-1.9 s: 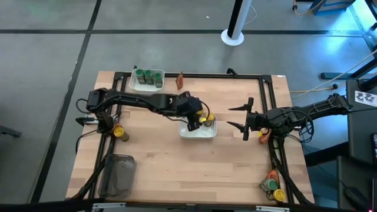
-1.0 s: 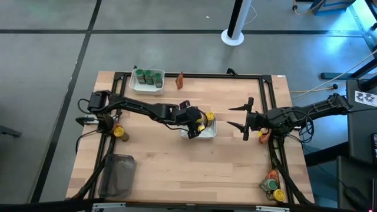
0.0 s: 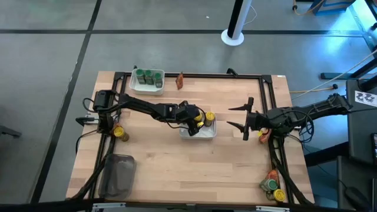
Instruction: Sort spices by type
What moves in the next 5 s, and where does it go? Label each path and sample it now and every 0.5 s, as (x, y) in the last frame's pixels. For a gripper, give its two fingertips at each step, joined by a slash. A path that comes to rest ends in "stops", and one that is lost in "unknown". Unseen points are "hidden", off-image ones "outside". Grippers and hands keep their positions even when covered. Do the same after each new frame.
robot's left gripper: (197, 115)/(200, 122) (197, 115)/(200, 122) (196, 112)/(200, 123) (193, 107)/(197, 119) (193, 106)/(197, 119) (194, 110)/(197, 122) (189, 111)/(190, 124) (164, 113)/(168, 125) (137, 117)/(143, 128) (129, 120)/(135, 132) (122, 124)/(128, 136)

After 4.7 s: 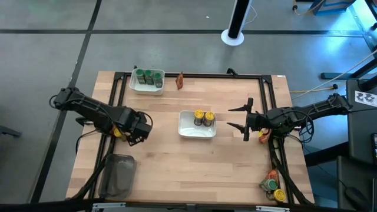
robot's left gripper: (127, 121)/(132, 133) (120, 124)/(125, 136) (118, 125)/(123, 137) (119, 124)/(123, 137) (116, 126)/(121, 138) (120, 127)/(121, 140) (121, 127)/(120, 140) (122, 126)/(120, 138) (121, 128)/(120, 136) (121, 128)/(123, 137) (134, 125)/(137, 133)

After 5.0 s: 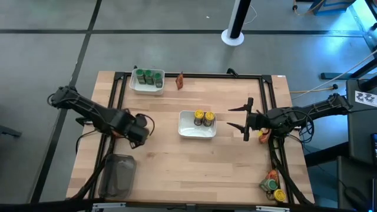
yellow-lidded spice jar: hidden hidden (181, 125) (189, 126) (193, 122) (192, 121) (191, 120) (189, 119) (186, 118) (188, 116) hidden
robot's left gripper: (134, 125)/(137, 133) (158, 121)/(161, 129) (172, 118)/(175, 127) (184, 120)/(187, 129) (186, 116)/(188, 125) (188, 115)/(190, 124) (188, 114)/(190, 122) (184, 112)/(187, 121) (182, 111)/(185, 120) (184, 109)/(186, 118) (185, 110)/(187, 118)
robot's right gripper: (227, 123)/(228, 111) (219, 126)/(220, 114) (211, 126)/(213, 116) (207, 122)/(207, 122) (204, 125)/(204, 125) (203, 122)/(203, 122) (201, 122)/(201, 121) (204, 118)/(204, 118) (210, 113)/(210, 112) stops

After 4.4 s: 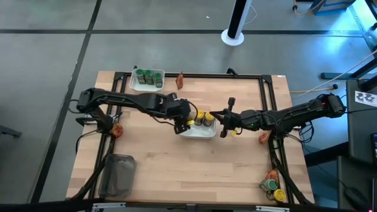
robot's left gripper: (183, 109)/(186, 118) (185, 110)/(187, 118) (187, 112)/(188, 120) (187, 112)/(189, 121) (188, 109)/(190, 121) (172, 108)/(176, 121) (153, 100)/(160, 112) (133, 105)/(142, 115) (124, 112)/(132, 122) (116, 115)/(123, 125) (115, 117)/(121, 128)

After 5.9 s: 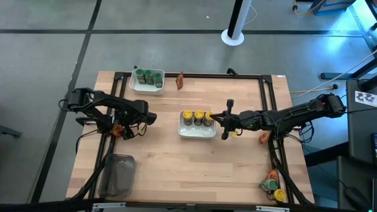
robot's left gripper: (115, 121)/(118, 132) (119, 122)/(123, 133) (118, 124)/(123, 135) (115, 128)/(120, 139) (117, 132)/(118, 139) (119, 135)/(119, 135) (125, 135)/(125, 135) (130, 147)/(130, 148) (115, 162)/(115, 162) (116, 164)/(116, 165) (122, 165)/(122, 165)

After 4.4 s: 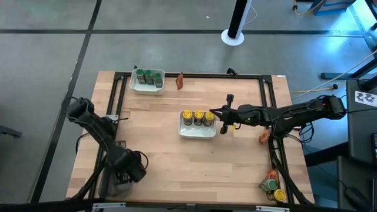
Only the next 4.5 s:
robot's left gripper: (117, 164)/(117, 164) (120, 164)/(120, 164) (124, 164)/(124, 164) (123, 162)/(123, 163) (122, 160)/(122, 167) (125, 155)/(126, 163) (143, 134)/(146, 141) (167, 134)/(167, 142) (187, 115)/(188, 123) (194, 99)/(195, 106)
robot's right gripper: (210, 110)/(210, 110) (210, 110)/(210, 110) (210, 110)/(210, 110) (210, 110)/(210, 110) (210, 110)/(210, 110) (210, 110)/(210, 110) (210, 110)/(210, 110) (210, 111)/(210, 110) (212, 107)/(212, 107) (220, 112)/(220, 111)

